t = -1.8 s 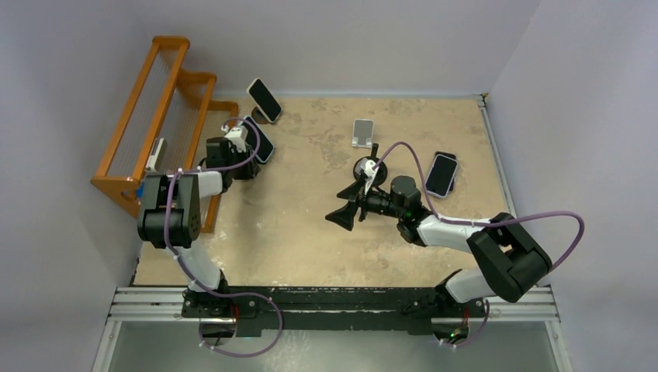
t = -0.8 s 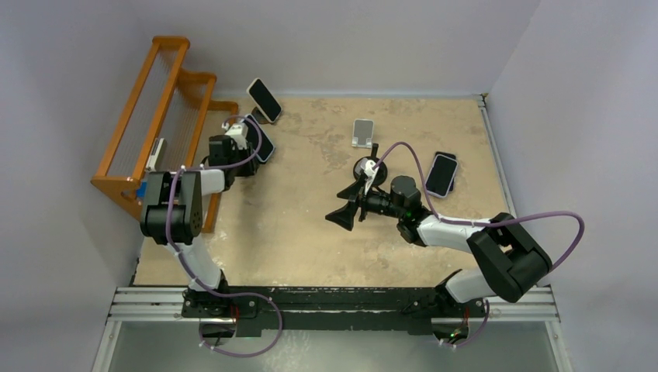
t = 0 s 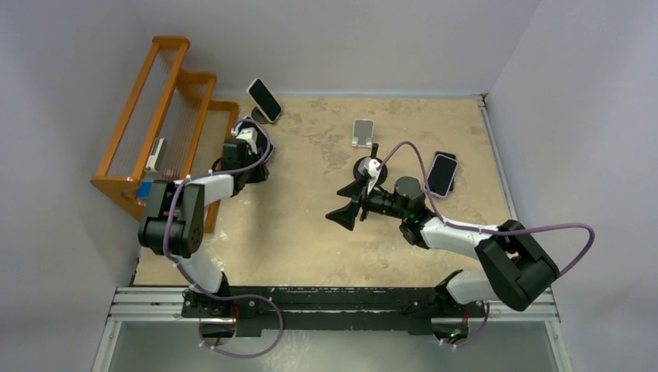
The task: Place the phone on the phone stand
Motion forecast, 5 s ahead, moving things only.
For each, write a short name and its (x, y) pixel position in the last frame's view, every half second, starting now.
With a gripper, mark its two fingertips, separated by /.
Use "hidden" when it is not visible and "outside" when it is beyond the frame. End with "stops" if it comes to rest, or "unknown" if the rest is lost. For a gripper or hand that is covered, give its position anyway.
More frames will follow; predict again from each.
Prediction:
robot's left gripper: (259, 173)/(267, 172) (262, 163)/(270, 162) (262, 159)/(270, 158) (264, 157)/(272, 156) (270, 154)/(278, 152) (275, 159)/(284, 157) (294, 166)/(303, 166) (334, 118)/(342, 122) (349, 128)/(354, 135) (355, 131)/(358, 136) (361, 137)/(361, 138)
robot's right gripper: (326, 214)/(336, 193) (326, 214)/(336, 193) (326, 214)/(336, 193) (326, 215)/(336, 193) (326, 215)/(336, 193) (326, 215)/(336, 193) (328, 194)/(343, 170) (350, 169)/(374, 147) (345, 175)/(368, 155) stops

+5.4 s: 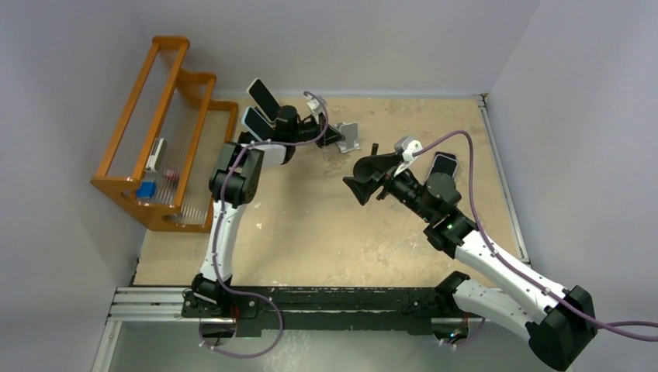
silver phone stand: (347, 137) (316, 113) (264, 149) (263, 165) (262, 173) (262, 170) (262, 167) (258, 166) (257, 165) (253, 165) hidden
robot's left gripper: (344, 136)/(345, 136) (313, 115)/(314, 115) (260, 152)/(262, 152) (258, 173)/(260, 173) (256, 170)/(258, 170) (258, 166)/(261, 165) (260, 169)/(262, 168) (258, 169)/(259, 168) (255, 172)/(261, 171) (254, 163)/(273, 161) (281, 163)/(300, 165)
robot's right gripper: (344, 177)/(367, 157) (344, 178)/(367, 158) (345, 185)/(366, 163) (344, 189)/(364, 167) (342, 189)/(362, 168) (342, 189)/(361, 168) (341, 190)/(361, 169) (341, 189)/(360, 168) (341, 188)/(361, 168) (410, 114)/(437, 123) (430, 152)/(456, 165)

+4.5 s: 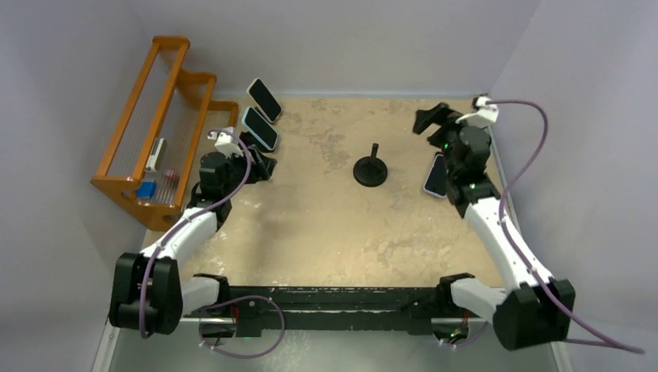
phone in lavender case: (441, 175) (441, 175) (441, 175) (441, 175) (441, 175) (441, 175) (440, 172) (433, 160) (415, 144) (395, 131) (375, 118)
robot's left gripper: (255, 162)/(275, 161) (281, 163)/(301, 166) (284, 165)/(302, 168) (284, 166)/(302, 168) (284, 167)/(302, 169) (284, 168)/(303, 170) (285, 168)/(303, 170) (292, 169)/(309, 172) (301, 170)/(317, 174) (314, 162)/(328, 172) (327, 144)/(340, 160)
robot's right gripper: (416, 112)/(443, 123) (431, 152)/(456, 165) (439, 153)/(464, 166) (433, 160)/(457, 173) (433, 162)/(456, 174) (435, 163)/(455, 173) (435, 155)/(455, 165) (426, 148)/(448, 156) (419, 143)/(442, 150) (410, 126)/(433, 130) (368, 111)/(394, 110)

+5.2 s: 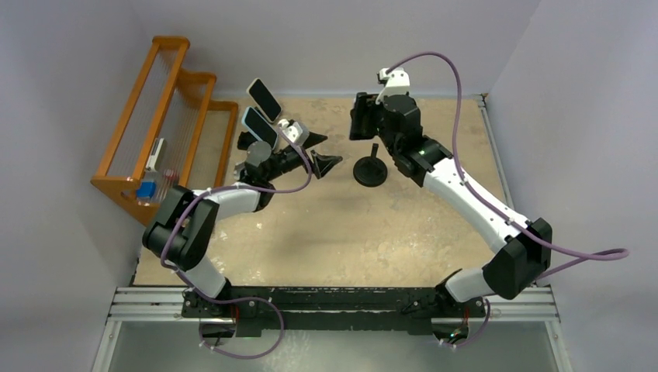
phone in lavender case: (362, 117) (349, 128) (337, 140) (323, 141) (314, 136) (313, 136) (312, 137) (309, 148) (309, 153) (307, 156) (305, 150)
robot's left gripper: (328, 137)/(341, 156) (336, 128)/(347, 151) (336, 135)/(338, 138) (317, 134)/(318, 136) (316, 134)/(316, 136) (316, 135)/(315, 137) (315, 136)/(314, 138) (309, 130)/(306, 142) (298, 121)/(298, 137) (302, 124)/(302, 138) (303, 132)/(303, 134)
robot's right gripper: (355, 110)/(381, 108) (323, 132)/(348, 126) (324, 132)/(353, 125) (347, 140)/(371, 123) (326, 169)/(335, 148) (323, 177)/(326, 155) (308, 174)/(310, 154) (307, 168)/(307, 166) (309, 172)/(309, 171) (308, 173)/(308, 171) (307, 179)/(309, 168)

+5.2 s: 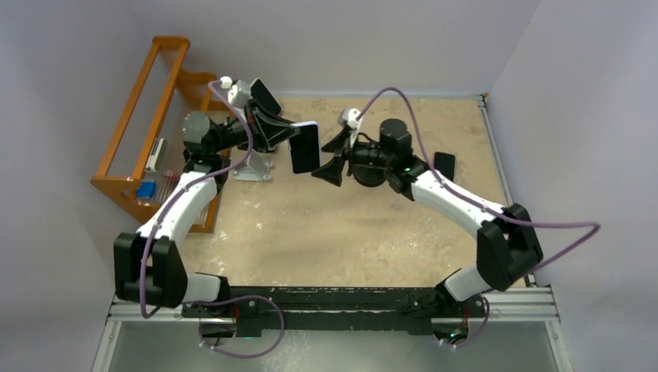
phone in lavender case: (304, 147) (277, 142) (257, 149) (251, 147) (255, 156) stops
robot's left gripper: (298, 124)/(299, 126) (263, 134)/(266, 135) (241, 129)/(244, 129) (239, 137)/(241, 137) (241, 145)/(244, 145) (242, 143)/(245, 142) (242, 144)/(245, 143) (239, 149)/(242, 149) (237, 160)/(248, 157) (226, 156)/(250, 154) (274, 149)/(298, 164)
robot's right gripper: (313, 171)/(322, 149) (345, 164)/(360, 138) (344, 177)/(355, 151) (342, 177)/(353, 152) (340, 180)/(350, 156) (339, 182)/(348, 159) (339, 182)/(348, 159) (339, 182)/(348, 159) (339, 181)/(348, 158) (348, 154)/(368, 138) (369, 144)/(397, 141)

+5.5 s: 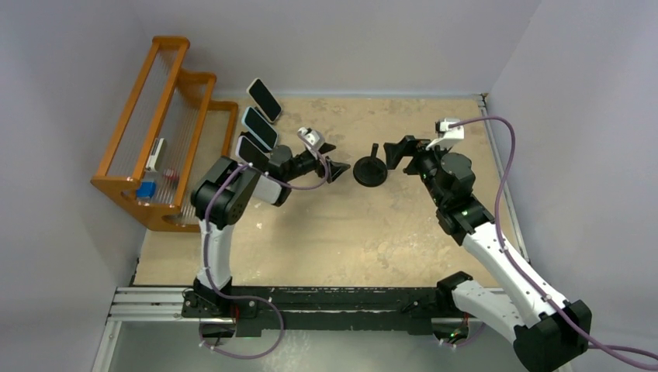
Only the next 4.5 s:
black round-base stand: (370, 169) (372, 169) (360, 169) (341, 168) (330, 170) (329, 172) (328, 174) (327, 176) (325, 179) (327, 182)
robot's left gripper: (337, 147)/(350, 165) (373, 154)/(379, 175) (379, 159)/(380, 162) (341, 162)/(343, 164) (335, 161)/(337, 164) (336, 164)/(338, 167) (336, 165)/(338, 167) (334, 165)/(335, 168) (329, 168)/(331, 170) (334, 172)/(336, 175)
robot's right gripper: (386, 144)/(415, 144) (384, 149)/(413, 148) (383, 148)/(413, 147) (340, 186)/(366, 172) (336, 177)/(361, 157) (323, 179)/(342, 157) (330, 168)/(339, 160) (327, 166)/(335, 162) (314, 166)/(335, 165) (377, 138)/(407, 134)

